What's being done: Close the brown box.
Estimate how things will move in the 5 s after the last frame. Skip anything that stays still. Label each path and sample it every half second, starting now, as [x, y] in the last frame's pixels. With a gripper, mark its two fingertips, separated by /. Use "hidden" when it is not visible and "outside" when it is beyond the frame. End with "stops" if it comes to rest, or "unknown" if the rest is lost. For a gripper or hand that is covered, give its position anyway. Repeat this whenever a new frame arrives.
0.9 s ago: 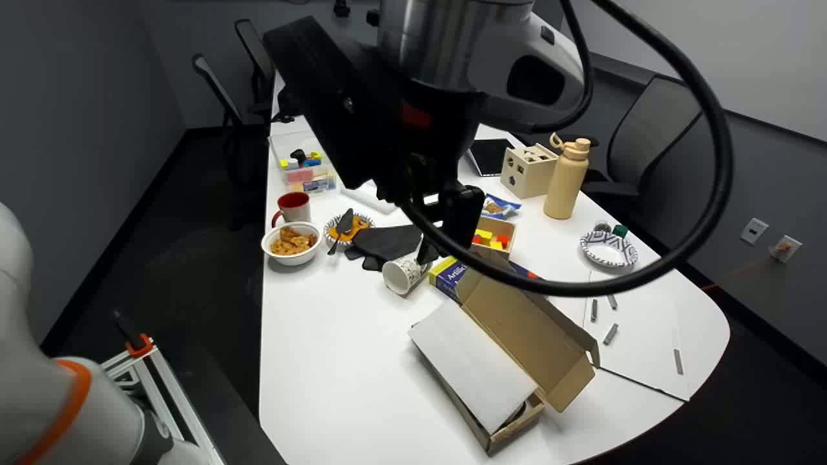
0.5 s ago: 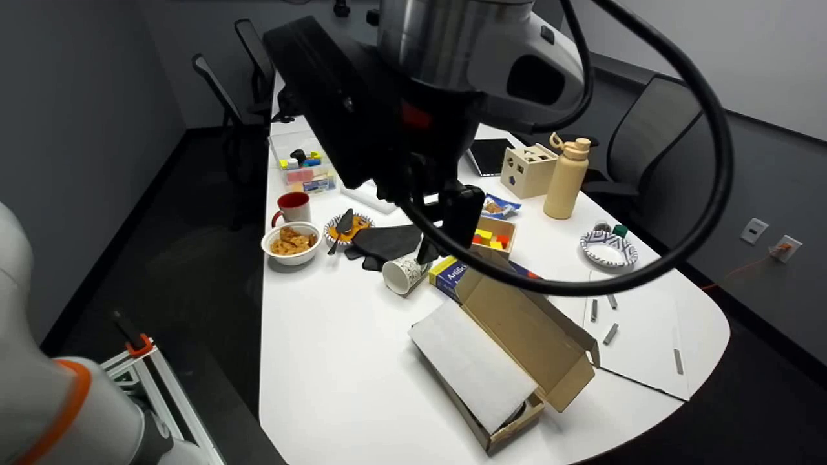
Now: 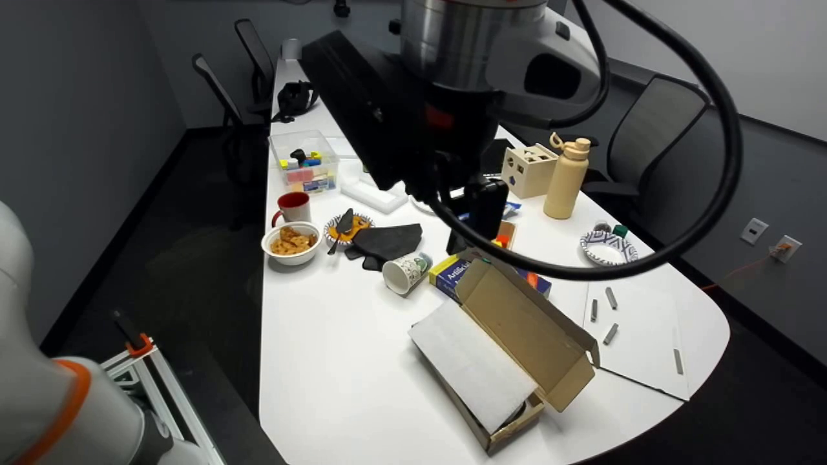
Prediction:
brown cardboard box: [504, 349] [504, 349] [504, 349] [504, 350] [505, 351] [506, 353] [504, 349] [504, 349] [504, 349] [488, 356] [482, 361]
gripper: [454, 251]/[415, 197] [520, 251]/[488, 203] [563, 258]/[532, 218] [579, 290]/[546, 255] [576, 325]/[543, 289] [578, 335]/[545, 300] [595, 305]/[560, 273] [587, 328]/[554, 296] [572, 335]/[542, 302] [538, 343]/[508, 309] [513, 355]/[485, 320]

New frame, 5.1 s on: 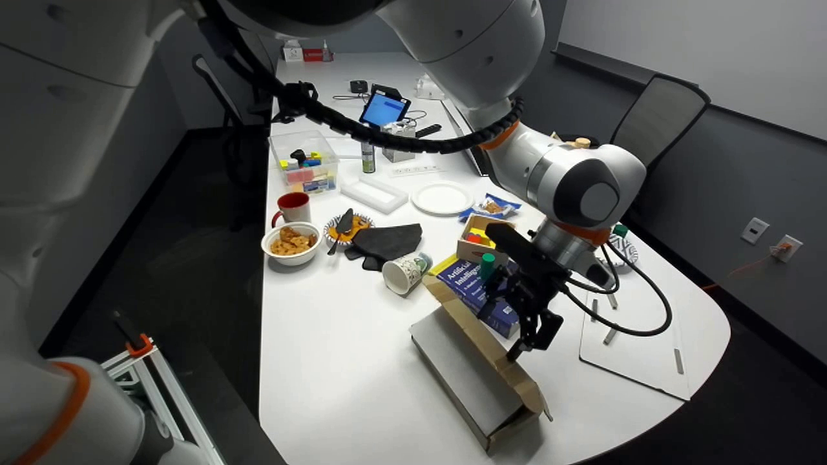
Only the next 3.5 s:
brown cardboard box: [481, 362] [480, 371] [481, 384] [484, 385] [486, 386] [488, 383] [479, 371] [479, 371]
gripper: [511, 358]/[482, 322] [501, 383]/[472, 346] [499, 407]/[470, 370] [500, 417]/[469, 381] [506, 425]/[474, 387] [507, 404]/[475, 369] [493, 358]/[461, 327] [496, 334]/[462, 303]

